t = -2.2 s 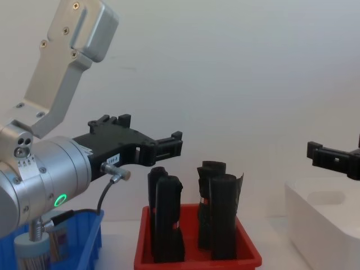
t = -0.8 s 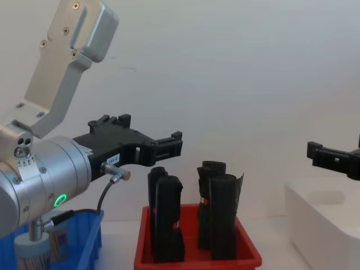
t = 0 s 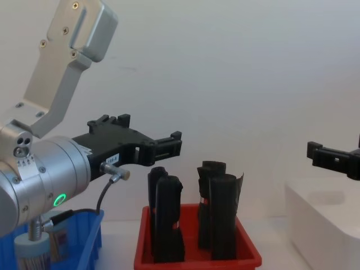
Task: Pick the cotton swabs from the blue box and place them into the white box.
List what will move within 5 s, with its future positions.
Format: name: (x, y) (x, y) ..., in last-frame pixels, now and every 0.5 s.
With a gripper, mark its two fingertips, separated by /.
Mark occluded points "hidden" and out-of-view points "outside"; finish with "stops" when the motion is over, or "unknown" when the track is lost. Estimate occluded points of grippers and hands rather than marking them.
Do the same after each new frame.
clear swab jar with blue lid: (33, 259) (33, 259) (33, 259) (33, 259) (33, 259) (33, 259) (33, 259) (33, 258) (33, 249) (51, 215) (93, 188)
left gripper: (177, 143)/(125, 124) (155, 155)/(104, 138) (132, 167)/(84, 152) (101, 187)/(53, 179) (70, 205)/(24, 203) (59, 218)/(14, 218) (51, 230)/(7, 231) (53, 234)/(11, 235) (53, 228)/(19, 228) (71, 191)/(37, 190) (113, 163)/(81, 160)

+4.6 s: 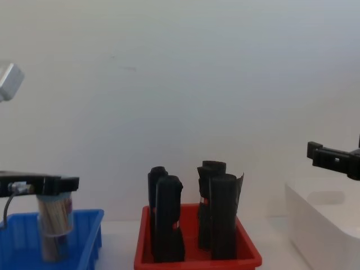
clear swab jar with blue lid: (55, 208) (102, 183) (150, 158) (182, 142) (196, 136) (200, 135) stops
left gripper: (74, 184)/(40, 183) (123, 158)/(91, 154) (172, 132)/(141, 126) (206, 115)/(175, 111) (220, 108)/(189, 105) (225, 106)/(193, 103) stops
right gripper: (311, 150)/(359, 142) (311, 150)/(359, 142) (311, 150)/(359, 142) (311, 150)/(359, 142) (305, 148)/(355, 137) (278, 142)/(325, 129) (240, 136)/(282, 119) (208, 133)/(246, 115) (199, 145)/(235, 128) (193, 149)/(226, 133) (188, 147)/(219, 134)

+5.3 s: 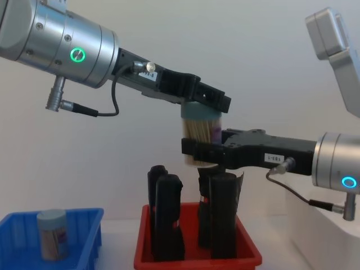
clear swab jar with blue lid: (201, 133) (205, 134) (210, 132) (256, 129) (302, 125) (350, 135) hidden hidden hidden hidden hidden
right gripper: (186, 146)/(215, 136) (189, 147)/(218, 136) (193, 143)/(223, 134) (238, 141)/(271, 133) (282, 139)/(319, 133) (335, 148)/(354, 142) outside outside outside outside outside

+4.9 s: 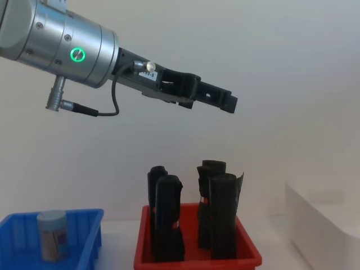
left gripper: (232, 105)/(188, 101) (227, 112)/(183, 106) (213, 128)/(167, 117) (199, 137)/(152, 120) (186, 141)/(136, 123) (179, 143)/(127, 123) stops
right gripper: outside outside (313, 150)/(359, 142) (312, 150)/(359, 142) (311, 150)/(359, 142) (311, 150)/(359, 142) (310, 151)/(359, 143) (299, 158)/(348, 150) (275, 171)/(320, 162) (244, 182)/(286, 172) (223, 191)/(261, 180)

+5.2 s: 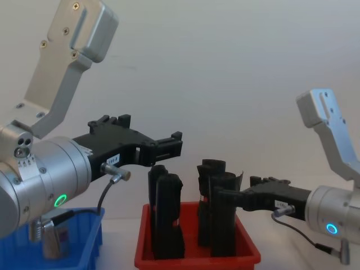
black garbage bag roll: (223, 216) (223, 215) (223, 215) (229, 194) (249, 164) (290, 144) (342, 145) (356, 180) (359, 207) (359, 213) (359, 213)
right gripper: (217, 194)/(254, 182) (215, 194)/(245, 184) (213, 195)/(236, 186) (218, 170)/(242, 165) (238, 137)/(264, 134) (279, 115)/(307, 112) (331, 114)/(354, 113) (350, 135)/(359, 132) (356, 150)/(359, 146) stops

